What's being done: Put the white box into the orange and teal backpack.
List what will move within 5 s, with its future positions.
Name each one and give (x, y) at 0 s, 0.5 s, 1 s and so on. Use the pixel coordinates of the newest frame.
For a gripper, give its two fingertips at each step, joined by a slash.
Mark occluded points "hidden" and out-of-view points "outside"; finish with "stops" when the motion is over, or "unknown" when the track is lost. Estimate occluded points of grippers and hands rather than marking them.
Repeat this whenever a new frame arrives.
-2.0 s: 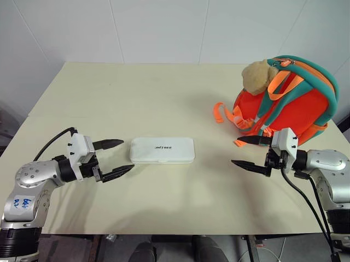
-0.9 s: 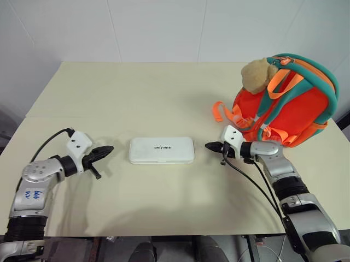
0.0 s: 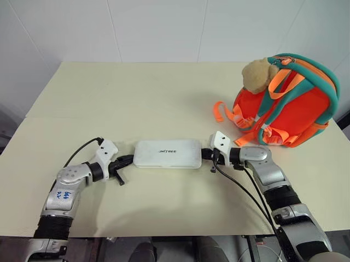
white box: (167, 154) (173, 158) (179, 162) (182, 164) (182, 164) (181, 164) (184, 167) (189, 170) (190, 171) stops
orange and teal backpack: (288, 102) (288, 102) (288, 102) (288, 102) (288, 102) (288, 102) (288, 102) (288, 102) (290, 102) (293, 103) (296, 103)
tan plush zipper charm: (258, 76) (258, 76) (258, 76) (258, 76) (258, 76) (258, 76) (258, 76) (258, 76) (260, 77) (263, 77) (265, 77)
left gripper: (135, 156)/(136, 158) (140, 162)/(141, 164) (145, 168)/(146, 170) (148, 171)/(149, 173) (146, 164)/(147, 166) (144, 157)/(144, 159) (150, 161)/(150, 162) (153, 168)/(153, 169) (149, 168)/(152, 171) (145, 168)/(150, 174) (145, 169)/(154, 173)
right gripper: (196, 152)/(196, 154) (205, 155)/(205, 157) (214, 158)/(214, 160) (219, 160)/(218, 161) (217, 159)/(216, 161) (214, 158)/(214, 160) (217, 159)/(217, 161) (221, 161)/(220, 163) (225, 161)/(223, 164) (228, 159)/(225, 165) (232, 161)/(227, 168)

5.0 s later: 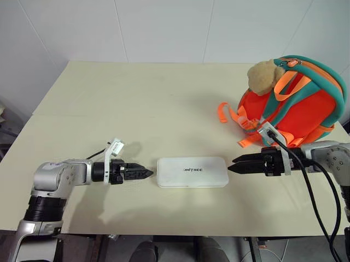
white box: (192, 172) (192, 172) (192, 172) (191, 171) (189, 172) (186, 173) (173, 166) (161, 159) (153, 154) (138, 146) (123, 142)
orange and teal backpack: (296, 103) (296, 103) (296, 103) (296, 103) (296, 103) (295, 103) (293, 102) (290, 101) (287, 100) (262, 105) (230, 124)
tan plush zipper charm: (265, 77) (265, 77) (265, 77) (265, 77) (265, 77) (265, 77) (262, 76) (260, 75) (257, 73) (230, 81) (204, 115)
left gripper: (145, 169)/(154, 173) (151, 171)/(160, 172) (159, 172)/(168, 174) (165, 170)/(175, 169) (170, 170)/(179, 170) (171, 176)/(176, 177) (160, 171)/(164, 171) (149, 166)/(153, 165) (143, 163)/(146, 162) (130, 156)/(133, 154) (117, 152)/(119, 150)
right gripper: (232, 161)/(227, 168) (226, 165)/(220, 172) (223, 164)/(217, 171) (224, 166)/(217, 175) (222, 167)/(214, 176) (228, 161)/(218, 170) (257, 136)/(243, 144) (286, 112)/(269, 117) (273, 107)/(257, 104) (245, 119)/(236, 115) (229, 150)/(224, 150)

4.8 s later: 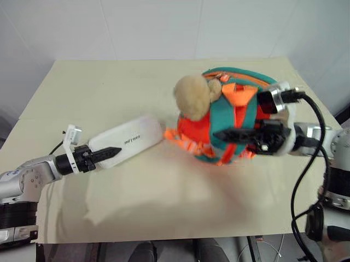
white box: (126, 142) (118, 143) (132, 112) (146, 97) (150, 102) (149, 101) (159, 102) (180, 116) (205, 127) hidden hidden
orange and teal backpack: (229, 114) (232, 140) (226, 138) (222, 137) (221, 136) (220, 135) (219, 135) (220, 135) (221, 136) (219, 138) (218, 139)
tan plush zipper charm: (195, 97) (217, 141) (204, 140) (195, 138) (192, 136) (190, 134) (188, 132) (189, 135) (186, 136) (186, 138) (185, 140)
left gripper: (120, 151)/(122, 148) (113, 154)/(115, 153) (119, 131)/(123, 131) (129, 116)/(133, 119) (133, 112)/(137, 119) (134, 105)/(136, 114) (143, 101)/(143, 110) (166, 112)/(165, 122) (190, 121)/(186, 129) (181, 110)/(175, 129) (173, 105)/(166, 132)
right gripper: (219, 136)/(213, 135) (243, 171)/(241, 174) (229, 168)/(227, 170) (220, 167)/(217, 168) (218, 168)/(214, 169) (216, 167)/(212, 168) (213, 166)/(210, 167) (212, 165)/(208, 167) (209, 166)/(205, 169) (207, 168)/(203, 170) (206, 168)/(201, 170)

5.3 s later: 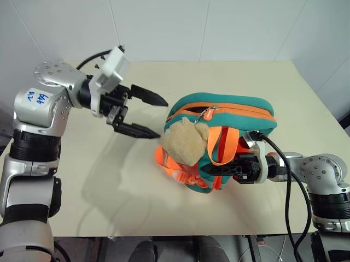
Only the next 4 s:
orange and teal backpack: (218, 140) (218, 140) (217, 139) (216, 137) (215, 137) (217, 139) (217, 138) (217, 135) (217, 133)
tan plush zipper charm: (185, 141) (185, 143) (180, 130) (159, 110) (144, 117) (153, 145) (154, 145) (153, 143) (153, 141)
left gripper: (168, 105)/(161, 136) (184, 123)/(175, 163) (179, 117)/(176, 143) (156, 102)/(155, 118) (142, 112)/(143, 124) (153, 142)/(153, 150) (151, 145)/(153, 160) (149, 148)/(151, 170) (147, 150)/(150, 179)
right gripper: (205, 167)/(200, 169) (204, 167)/(200, 169) (203, 166)/(199, 168) (203, 166)/(199, 167) (203, 166)/(199, 167) (204, 167)/(200, 169) (221, 161)/(217, 169) (243, 153)/(239, 168) (260, 146)/(256, 168)

